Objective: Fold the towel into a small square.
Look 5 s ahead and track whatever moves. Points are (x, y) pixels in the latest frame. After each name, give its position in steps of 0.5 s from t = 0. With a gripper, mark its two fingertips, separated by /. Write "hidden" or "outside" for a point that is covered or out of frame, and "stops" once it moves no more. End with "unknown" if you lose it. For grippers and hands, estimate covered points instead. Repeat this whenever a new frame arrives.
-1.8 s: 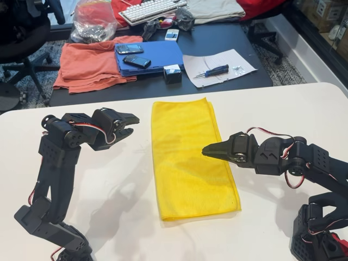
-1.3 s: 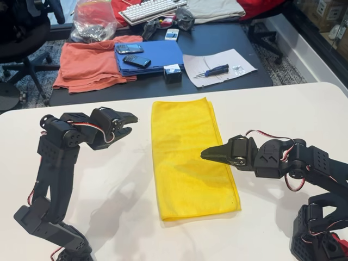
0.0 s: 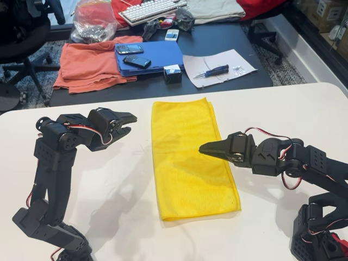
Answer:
left gripper: (137, 119)/(131, 129) (132, 116)/(126, 126) (113, 109)/(109, 120) (109, 115)/(105, 124) (112, 119)/(107, 129) (110, 116)/(103, 128) (109, 116)/(102, 129) (108, 117)/(101, 129) (129, 155)/(120, 164) (160, 200)/(147, 205) (171, 211)/(156, 215)
right gripper: (198, 148)/(199, 151) (200, 145)/(201, 147) (212, 142)/(213, 144) (227, 166)/(234, 169) (231, 190)/(243, 192) (228, 198)/(241, 199) (224, 200)/(237, 202) (221, 203)/(233, 205) (228, 189)/(239, 192) (240, 164)/(250, 169) (244, 151)/(253, 157)

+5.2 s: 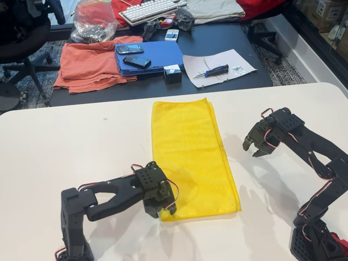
yellow towel: (191, 162) (190, 164) (190, 177) (187, 184) (184, 173) (184, 165) (182, 162) stops
left gripper: (173, 214)/(157, 217) (170, 221)/(165, 222) (180, 226)/(177, 228) (179, 208)/(176, 211) (162, 164)/(158, 167) (161, 143)/(157, 146) (157, 137)/(154, 140) (169, 123)/(153, 135) (155, 114)/(140, 129) (135, 106)/(124, 123) (120, 101)/(112, 119)
right gripper: (245, 150)/(253, 156) (248, 135)/(255, 141) (250, 134)/(257, 141) (248, 131)/(255, 138) (245, 124)/(252, 131) (257, 119)/(262, 126) (256, 119)/(262, 126) (259, 128)/(265, 136) (242, 122)/(250, 129) (221, 112)/(230, 118) (207, 113)/(217, 116)

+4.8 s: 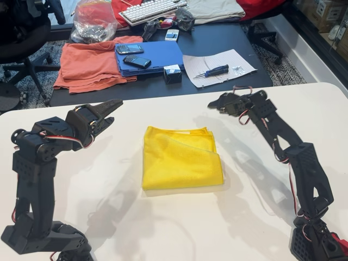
left gripper: (122, 101)/(114, 119) (115, 101)/(108, 119) (115, 101)/(108, 119) (109, 98)/(102, 116) (101, 95)/(95, 114) stops
right gripper: (208, 107)/(217, 111) (207, 123)/(216, 125) (208, 125)/(216, 127) (206, 121)/(215, 125) (206, 125)/(214, 129) (207, 131)/(215, 133) (207, 133)/(215, 135) (208, 134)/(215, 136) (209, 135)/(216, 136) (210, 136)/(217, 137) (211, 137)/(218, 138)

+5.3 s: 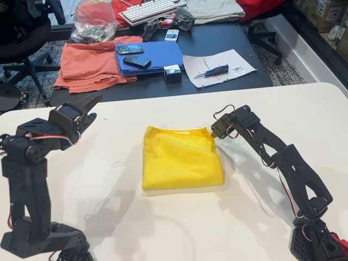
left gripper: (103, 95)/(97, 114) (107, 96)/(100, 115) (110, 96)/(102, 115) (111, 97)/(103, 115) stops
right gripper: (212, 136)/(219, 138) (209, 138)/(216, 140) (207, 139)/(215, 142) (205, 141)/(212, 144) (203, 142)/(210, 145) (204, 134)/(210, 138) (204, 127)/(212, 133) (205, 132)/(213, 135) (204, 136)/(213, 138) (208, 137)/(213, 139) (207, 131)/(211, 133)

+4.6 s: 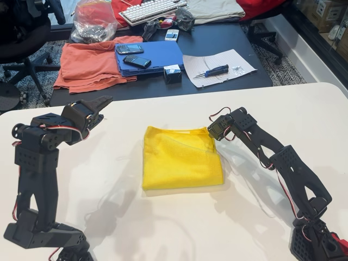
left gripper: (113, 98)/(104, 116) (113, 99)/(104, 116) (113, 101)/(103, 119) (113, 102)/(103, 120) (113, 102)/(103, 120) (113, 102)/(103, 120) (111, 102)/(101, 120) (111, 102)/(101, 120) (108, 106)/(98, 124) stops
right gripper: (209, 136)/(213, 139) (207, 129)/(210, 132) (207, 121)/(209, 124) (209, 121)/(212, 123) (210, 122)/(215, 123) (209, 136)/(217, 135) (213, 149)/(218, 151) (214, 142)/(219, 144) (208, 152)/(213, 154) (210, 139)/(214, 141) (212, 131)/(221, 132)

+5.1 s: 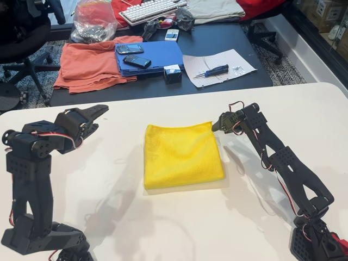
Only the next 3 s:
left gripper: (108, 107)/(98, 126) (108, 107)/(98, 126) (108, 107)/(98, 126) (103, 107)/(94, 125) (109, 103)/(100, 121) (115, 100)/(106, 117) (122, 96)/(113, 113)
right gripper: (212, 130)/(222, 131) (233, 127)/(241, 130) (218, 129)/(223, 132) (204, 165)/(210, 167) (205, 151)/(210, 154) (206, 138)/(210, 141) (207, 125)/(209, 128)

